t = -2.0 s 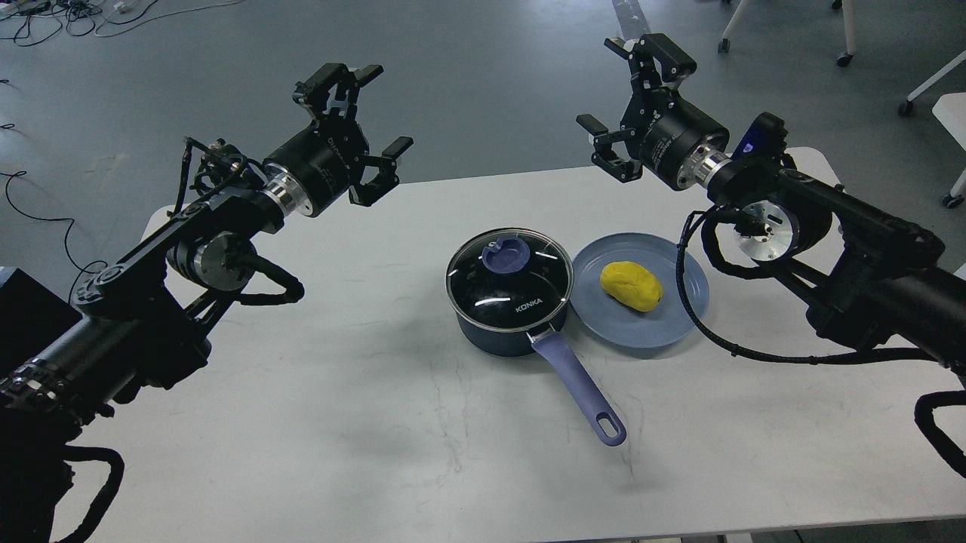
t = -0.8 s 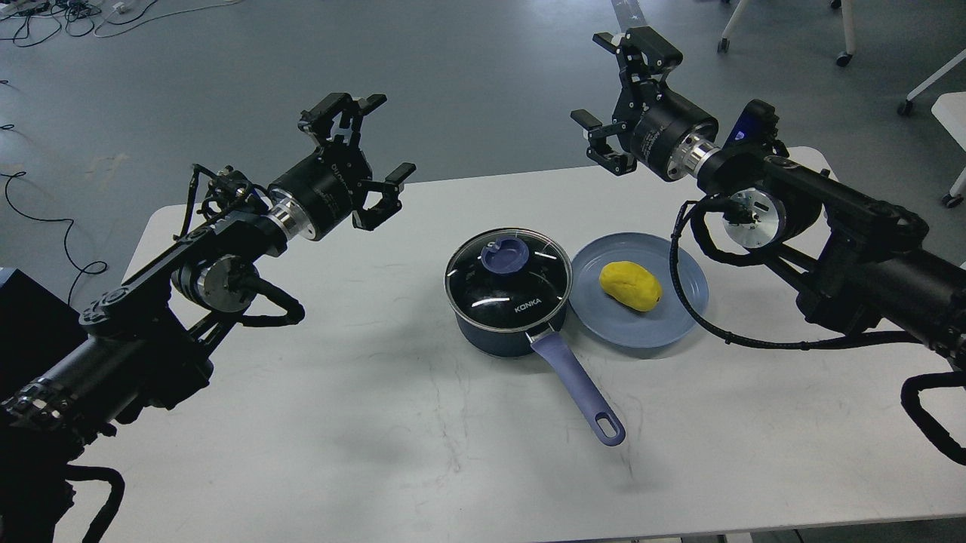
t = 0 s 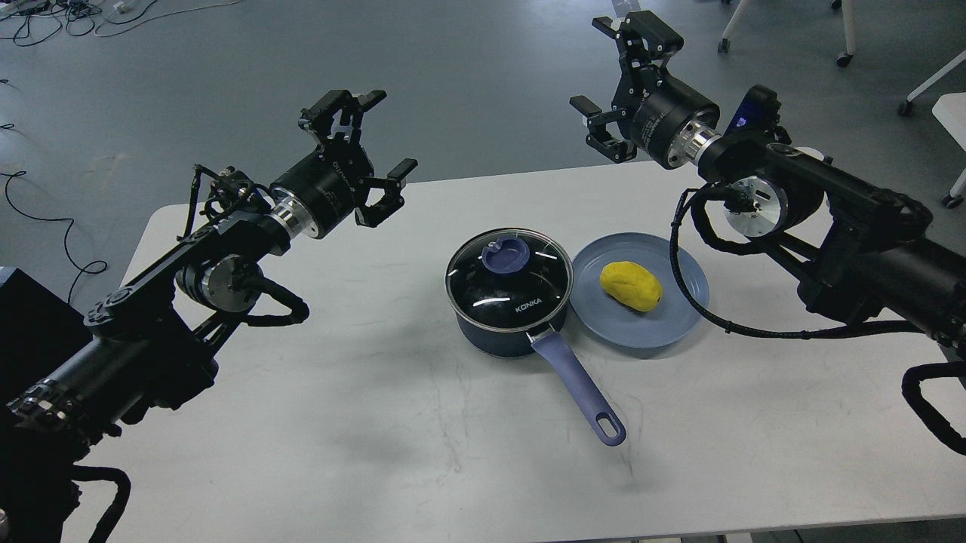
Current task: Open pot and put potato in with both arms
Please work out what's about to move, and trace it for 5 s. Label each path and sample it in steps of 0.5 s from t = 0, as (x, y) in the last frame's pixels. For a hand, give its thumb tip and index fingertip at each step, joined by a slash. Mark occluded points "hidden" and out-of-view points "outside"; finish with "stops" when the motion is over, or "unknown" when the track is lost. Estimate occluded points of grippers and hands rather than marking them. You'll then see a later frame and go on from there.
glass lid with blue knob: (509, 279) (509, 279) (509, 279) (509, 279) (509, 279) (509, 279) (509, 279) (510, 279) (516, 275) (508, 266) (460, 219)
left robot hand: (414, 161)/(383, 94) (461, 174)/(424, 114) (521, 194)/(477, 145) (553, 225)/(509, 176) (534, 265)/(504, 209) (521, 283)/(499, 229) (516, 281)/(496, 235) (515, 280)/(496, 238) (519, 276)/(500, 234) (511, 262)/(496, 221) (467, 207)/(442, 174)
right robot hand: (572, 100)/(595, 21) (603, 90)/(631, 13) (641, 78)/(677, 4) (675, 70)/(725, 0) (706, 69)/(760, 0) (719, 71)/(772, 0) (720, 76)/(765, 1) (725, 82)/(764, 7) (727, 88)/(766, 14) (730, 91)/(772, 17) (730, 83)/(775, 9)

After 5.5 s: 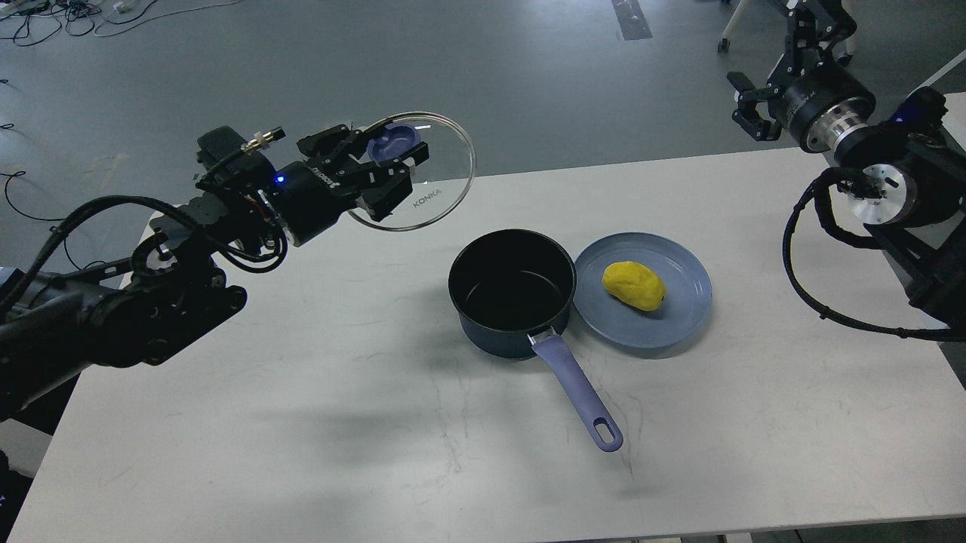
glass lid with blue knob: (411, 170) (328, 240) (320, 312) (335, 338) (345, 340) stops
left robot hand: (423, 151)/(386, 125) (341, 220)/(307, 197) (334, 292)/(302, 273) (349, 315)/(315, 299) (358, 296)/(311, 286) (345, 219)/(302, 218) (325, 86)/(315, 80) (357, 61)/(302, 1) (370, 97)/(326, 18) (370, 102)/(326, 25) (373, 103)/(329, 26)
right robot hand: (730, 75)/(779, 2) (729, 81)/(774, 5) (734, 80)/(779, 5) (736, 84)/(778, 10) (735, 84)/(776, 9) (731, 80)/(777, 5) (714, 70)/(758, 0) (675, 68)/(648, 22) (621, 188)/(664, 166) (640, 262)/(680, 234) (636, 279)/(676, 250)

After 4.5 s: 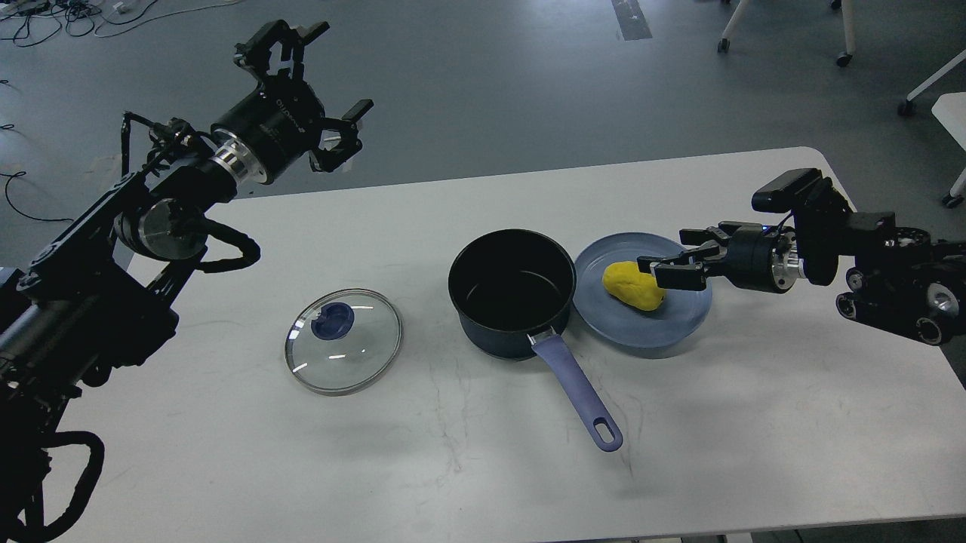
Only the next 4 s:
yellow potato: (634, 285) (634, 285) (632, 284) (629, 250) (596, 171) (547, 226) (505, 267) (511, 278) (543, 285)
left robot hand: (370, 103)/(326, 26) (373, 103)/(329, 26) (364, 97)/(319, 20) (364, 96)/(318, 19) (364, 93)/(318, 16) (363, 92)/(317, 15) (362, 93)/(318, 16) (372, 119)/(327, 47) (380, 152)/(334, 87)
right robot hand: (640, 264)/(681, 235) (635, 279)/(676, 250) (620, 291)/(658, 261) (615, 266)/(654, 242) (582, 191)/(622, 164) (537, 246)/(575, 219) (524, 254)/(550, 212) (545, 133)/(578, 96) (587, 116)/(605, 39)

